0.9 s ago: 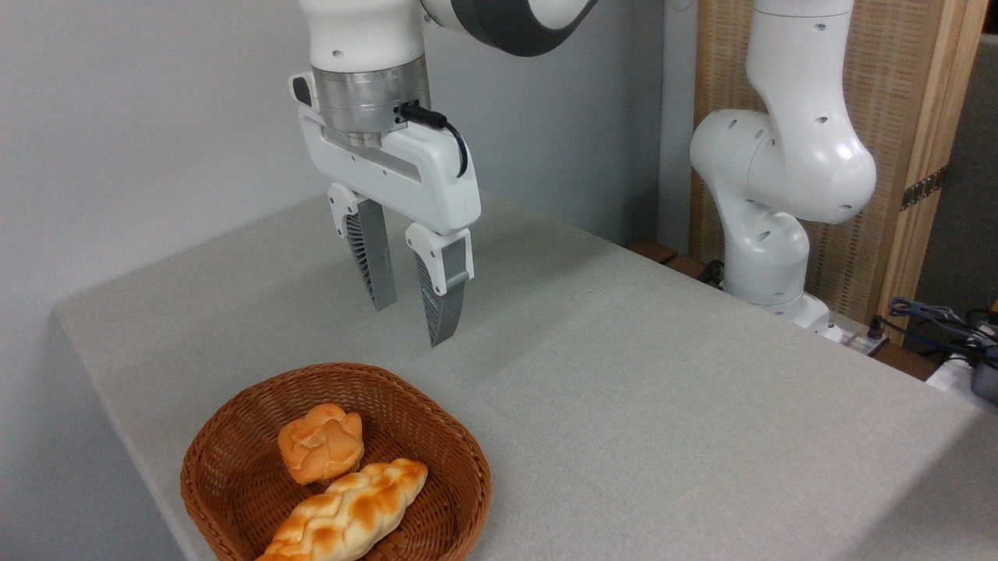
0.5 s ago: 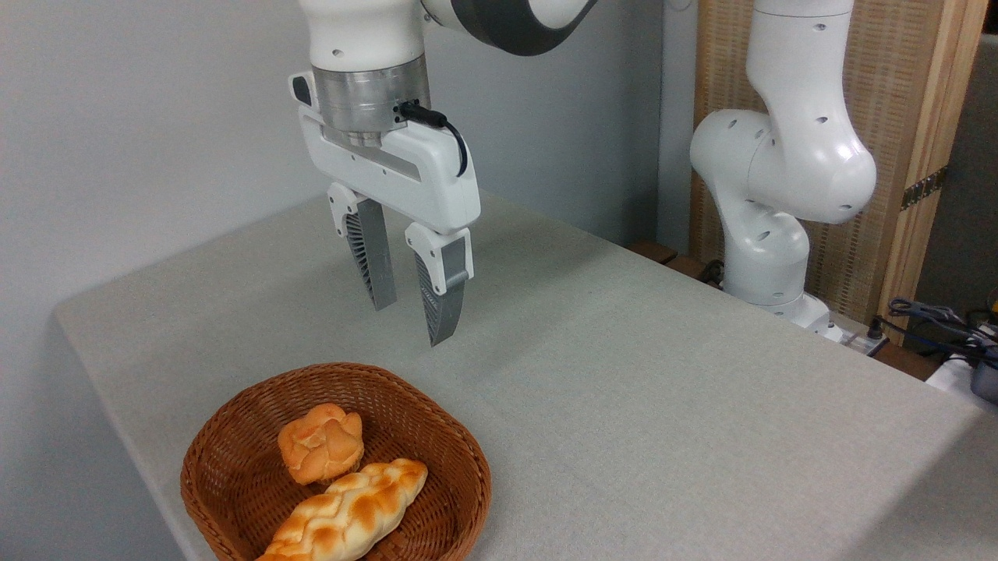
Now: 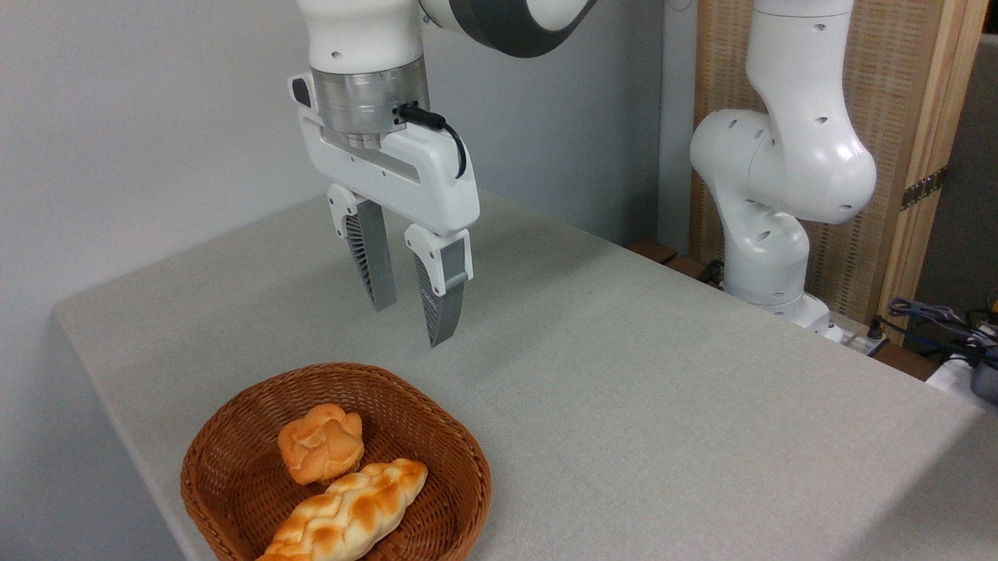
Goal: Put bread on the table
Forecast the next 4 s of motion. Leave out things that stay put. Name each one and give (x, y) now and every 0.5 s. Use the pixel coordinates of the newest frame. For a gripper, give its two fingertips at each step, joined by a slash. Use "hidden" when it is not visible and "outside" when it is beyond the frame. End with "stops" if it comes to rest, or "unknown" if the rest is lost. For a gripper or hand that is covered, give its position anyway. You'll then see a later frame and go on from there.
round bread roll: (321, 444) (321, 444) (321, 444) (321, 444) (319, 444) (308, 434) (339, 384) (404, 355) (457, 355)
robot gripper: (384, 307)/(438, 344) (357, 332)/(410, 371) (328, 385)/(373, 423) (312, 419)/(352, 458) (316, 426)/(350, 459) (309, 415)/(335, 443) (339, 363)/(366, 391) (401, 336)/(429, 360) (452, 337)/(479, 358)

